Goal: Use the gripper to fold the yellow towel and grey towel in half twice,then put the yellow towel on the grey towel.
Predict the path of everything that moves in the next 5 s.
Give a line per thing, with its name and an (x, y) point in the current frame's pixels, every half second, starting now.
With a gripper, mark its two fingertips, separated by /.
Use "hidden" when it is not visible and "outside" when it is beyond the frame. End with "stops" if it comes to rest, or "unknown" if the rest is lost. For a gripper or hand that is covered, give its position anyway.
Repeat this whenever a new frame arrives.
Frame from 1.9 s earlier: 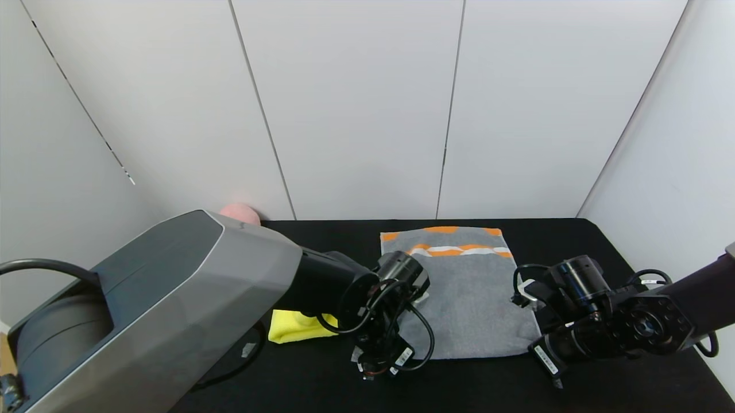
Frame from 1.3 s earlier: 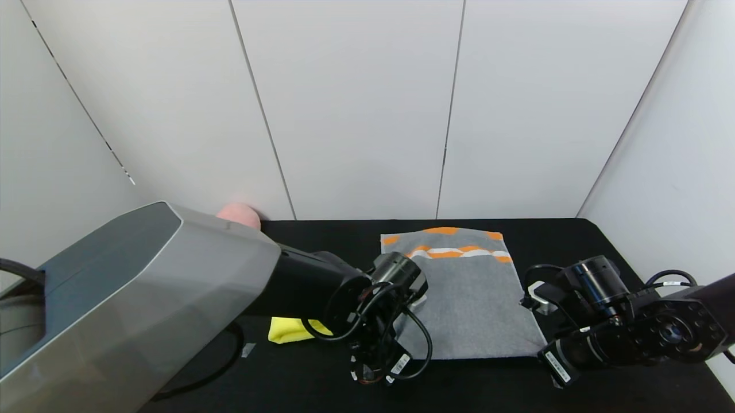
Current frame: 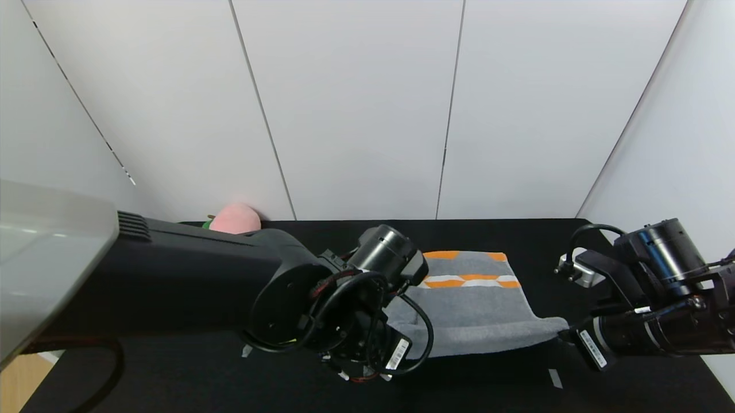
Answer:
grey towel with orange pattern: (455, 307) (452, 303) (450, 298) (448, 295) (448, 294) (448, 294) (448, 294) (448, 294) (448, 293) (449, 292) (455, 291)
robot's left gripper: (376, 344)/(379, 346) (371, 296)/(374, 297) (373, 283)/(375, 284) (377, 269)/(380, 270) (376, 269)/(383, 272) (367, 265)/(396, 274) (359, 258)/(397, 270) (350, 260)/(393, 274) stops
robot's right gripper: (567, 338)/(570, 336) (541, 296)/(544, 295) (530, 283)/(533, 282) (513, 269)/(516, 268) (498, 269)/(515, 267) (494, 273)/(525, 268) (496, 282)/(533, 277) (493, 290)/(532, 286) (488, 292)/(526, 290) (500, 293)/(515, 292) (514, 290)/(518, 290)

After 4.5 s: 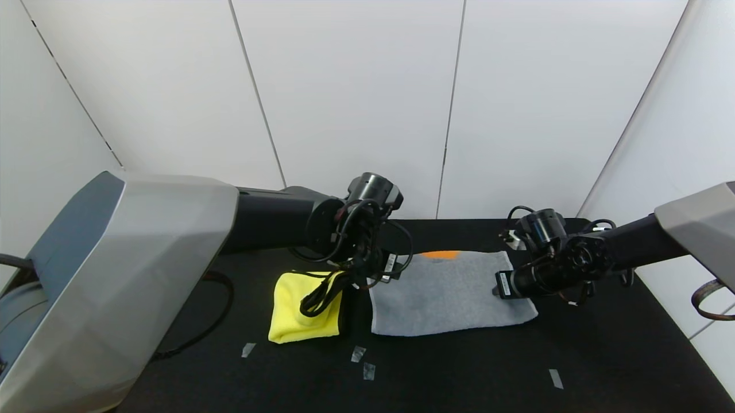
grey towel with orange pattern: (449, 293) (454, 291) (478, 288) (475, 286) (466, 287) (455, 289) (444, 291) stops
robot's left gripper: (347, 257)/(393, 272) (347, 257)/(392, 271) (345, 255)/(391, 270) (339, 253)/(387, 268) (328, 258)/(377, 275) (321, 264)/(371, 282) (319, 266)/(370, 283) (326, 265)/(377, 282) (372, 288)/(427, 297) (391, 313)/(443, 302) (390, 320)/(434, 297)
robot's right gripper: (499, 293)/(516, 292) (513, 290)/(516, 290) (538, 279)/(541, 279) (526, 266)/(530, 265) (480, 267)/(483, 266) (443, 283)/(449, 282) (416, 289)/(444, 287) (420, 281)/(458, 281) (454, 281)/(494, 284) (473, 276)/(510, 292) (468, 271)/(503, 292)

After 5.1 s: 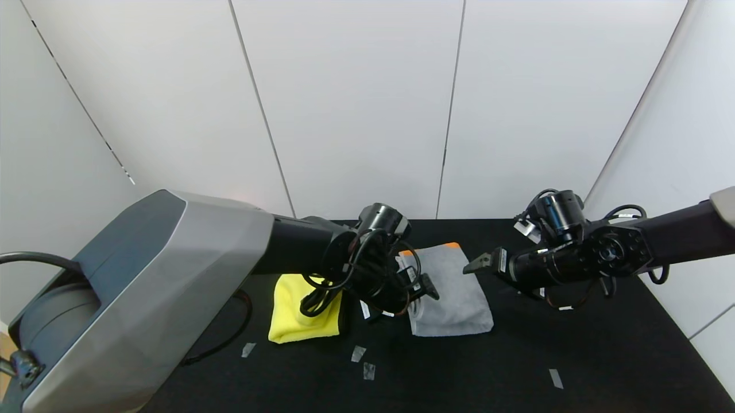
grey towel with orange pattern: (446, 291) (446, 291) (446, 291) (445, 291) (443, 291) (440, 289) (434, 279) (424, 263) (408, 246) (383, 233) (356, 232)
robot's left gripper: (390, 319)/(433, 296) (392, 322)/(434, 296) (397, 319)/(431, 297) (414, 309)/(417, 308) (415, 311)/(418, 309) (417, 314)/(419, 313) (416, 301)/(419, 299) (411, 291)/(414, 289) (399, 286)/(401, 284) (371, 275)/(373, 273) (329, 262)/(331, 260)
robot's right gripper: (467, 272)/(501, 293) (463, 279)/(498, 301) (457, 286)/(493, 307) (467, 299)/(481, 306) (472, 301)/(474, 303) (469, 290)/(471, 291) (459, 271)/(461, 272) (442, 248)/(445, 249) (420, 233)/(423, 234) (389, 225)/(391, 226) (358, 224)/(361, 225)

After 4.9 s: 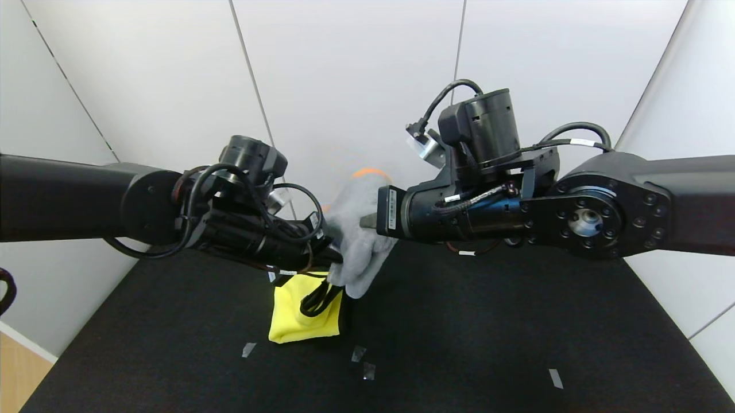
grey towel with orange pattern: (359, 232) (336, 236) (313, 240) (294, 244) (292, 249) (293, 252) (312, 269) (324, 280) (329, 287) (334, 290) (338, 292)
robot's left gripper: (334, 262)/(336, 260) (304, 261)/(306, 259) (286, 268)/(289, 266) (266, 262)/(268, 261) (260, 259)/(262, 258) (261, 260)/(263, 259) (276, 289)/(279, 288) (287, 301)/(290, 301) (295, 310)/(300, 310) (278, 302)/(307, 302) (242, 286)/(285, 295)
robot's right gripper: (363, 224)/(366, 225) (326, 223)/(329, 224) (301, 216)/(304, 217) (283, 224)/(286, 224) (289, 234)/(292, 233) (303, 234)/(306, 234) (324, 260)/(327, 260) (351, 286)/(354, 286) (355, 296)/(359, 294) (344, 296)/(373, 288) (375, 294)/(415, 280)

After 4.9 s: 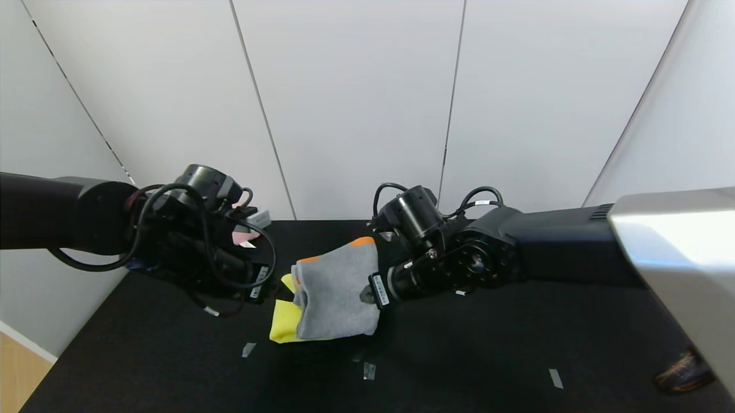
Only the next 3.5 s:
robot's left gripper: (246, 289)/(288, 297) (208, 277)/(261, 290) (154, 299)/(216, 322) (24, 329)/(101, 368) outside outside stops
robot's right gripper: (368, 295)/(407, 282) (421, 289)/(468, 273) (487, 299)/(542, 281) (605, 346)/(665, 315) outside outside stops

